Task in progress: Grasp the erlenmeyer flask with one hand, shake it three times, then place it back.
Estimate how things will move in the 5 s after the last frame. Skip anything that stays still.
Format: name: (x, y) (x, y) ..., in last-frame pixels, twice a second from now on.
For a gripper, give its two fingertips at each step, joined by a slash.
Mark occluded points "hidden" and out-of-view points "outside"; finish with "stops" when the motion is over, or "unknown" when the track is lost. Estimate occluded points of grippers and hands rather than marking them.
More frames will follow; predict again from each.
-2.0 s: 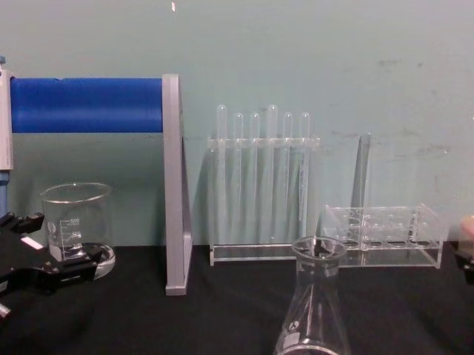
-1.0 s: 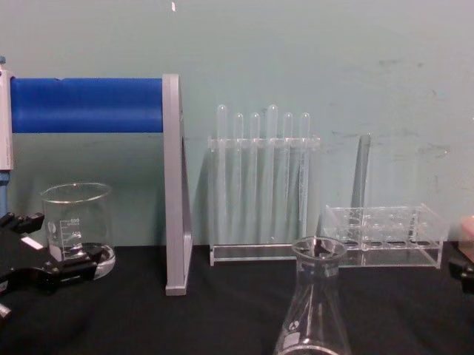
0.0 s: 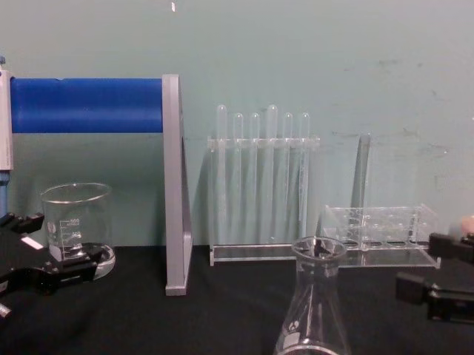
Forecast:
glass erlenmeyer flask: (314, 324) (314, 324) (314, 324) (314, 324) (314, 324) (314, 324) (314, 324) (314, 324) (315, 323) (317, 316) (343, 265)
robot's right gripper: (406, 289)/(437, 249) (366, 302)/(392, 262) (331, 300)/(358, 261) (305, 298)/(333, 259) (292, 295)/(321, 257) (293, 295)/(322, 257) (293, 295)/(322, 257) (294, 291)/(318, 259) (300, 283)/(313, 266) (301, 283)/(314, 266) (327, 217)/(345, 204)

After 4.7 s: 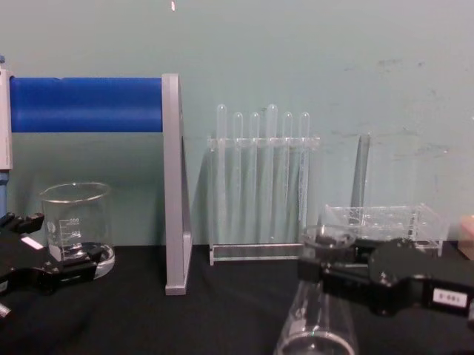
glass erlenmeyer flask: (318, 314) (359, 232) (399, 201) (398, 193) (303, 211) (258, 217) (338, 199) (433, 188) (408, 197) (297, 213) (280, 216)
robot's right gripper: (308, 268)/(322, 253) (351, 175)/(372, 164) (408, 138)/(433, 131) (400, 135)/(425, 129) (280, 150)/(302, 139) (230, 159)/(254, 146) (332, 136)/(357, 128) (458, 131)/outside (411, 136)/(437, 130) (278, 155)/(303, 144) (251, 159)/(276, 148)

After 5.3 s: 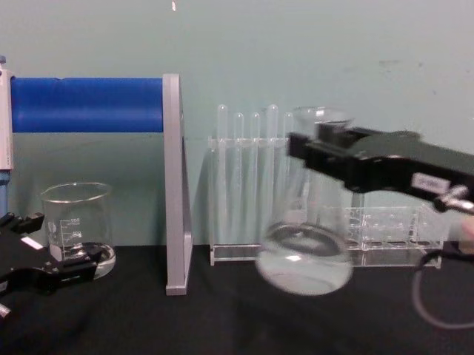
glass erlenmeyer flask: (310, 209) (440, 195) (380, 209) (319, 223) (276, 232) (355, 209) (467, 197) (423, 204) (342, 220) (311, 236) (310, 253)
robot's right gripper: (303, 149)/(327, 140) (438, 138)/(465, 133) (449, 143)/outside (328, 160)/(351, 152) (267, 171)/(290, 160) (353, 149)/(377, 142) (468, 140)/outside (424, 145)/(451, 140) (318, 164)/(341, 156) (299, 175)/(321, 166) (299, 182)/(320, 173)

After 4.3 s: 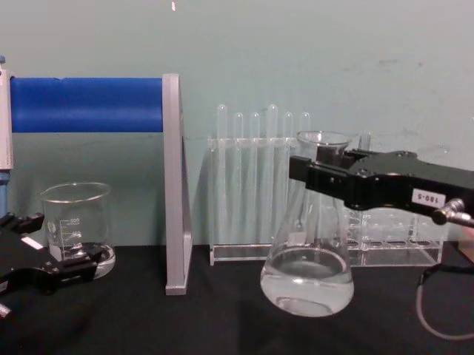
glass erlenmeyer flask: (311, 230) (310, 246) (309, 262) (308, 278) (307, 291) (306, 304) (306, 311) (306, 315) stops
robot's right gripper: (301, 172)/(324, 163) (300, 177)/(321, 168) (297, 197)/(318, 187) (296, 221)/(316, 210) (296, 241)/(314, 230) (292, 251)/(310, 238) (291, 260)/(309, 247) (291, 267)/(309, 253) (293, 270)/(311, 257) stops

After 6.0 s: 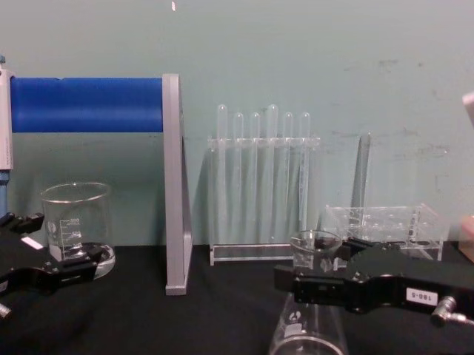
robot's right gripper: (284, 280)/(324, 251) (284, 280)/(324, 251) (288, 293)/(327, 259) (315, 308)/(354, 270) (377, 304)/(419, 267) (424, 276)/outside (409, 286)/(465, 267) (401, 290)/(457, 273) stops

